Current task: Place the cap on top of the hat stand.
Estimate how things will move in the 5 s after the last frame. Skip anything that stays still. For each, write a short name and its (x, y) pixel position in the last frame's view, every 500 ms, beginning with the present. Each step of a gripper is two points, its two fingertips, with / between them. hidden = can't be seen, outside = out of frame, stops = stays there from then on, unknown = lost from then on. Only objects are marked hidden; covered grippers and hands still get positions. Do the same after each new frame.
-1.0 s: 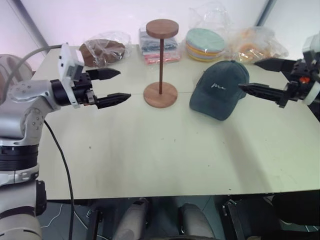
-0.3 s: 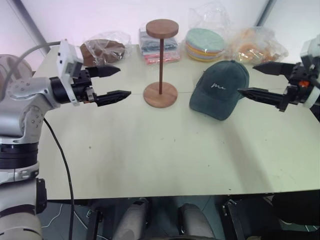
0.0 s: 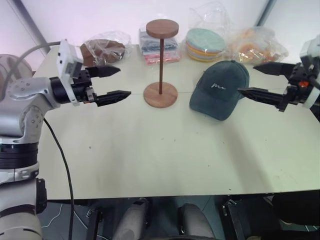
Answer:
dark teal baseball cap: (220, 90) (220, 90) (220, 90) (220, 90) (220, 90) (218, 89) (219, 86) (215, 82) (232, 31) (213, 1) (165, 1)
left gripper: (121, 70)/(131, 92) (121, 70)/(131, 92) (123, 74)/(134, 97) (123, 80)/(135, 101) (122, 83)/(134, 104) (117, 83)/(130, 104) (115, 82)/(129, 104) (115, 82)/(129, 104) (117, 78)/(131, 97) (119, 75)/(133, 92) (118, 73)/(133, 89)
right gripper: (253, 67)/(237, 90) (251, 71)/(234, 95) (238, 89)/(218, 109) (227, 104)/(207, 121) (233, 106)/(210, 122) (232, 100)/(210, 116) (222, 107)/(220, 109) (223, 101)/(221, 104) (244, 61)/(241, 64) (234, 27)/(231, 31) (194, 23)/(191, 28)

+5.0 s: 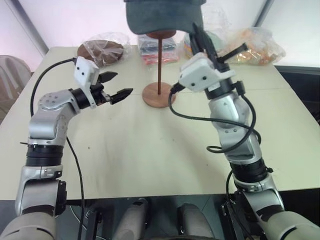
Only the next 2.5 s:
dark teal baseball cap: (165, 1) (160, 26) (161, 47) (160, 57) (158, 61) (161, 59)
left gripper: (118, 73)/(133, 89) (116, 73)/(132, 89) (114, 74)/(130, 89) (114, 74)/(130, 90) (113, 74)/(129, 90) (101, 68)/(112, 91)
right gripper: (194, 23)/(191, 28) (183, 53)/(181, 57) (181, 73)/(178, 76) (182, 76)/(166, 95) (180, 97)/(171, 121) (219, 65)/(207, 89)

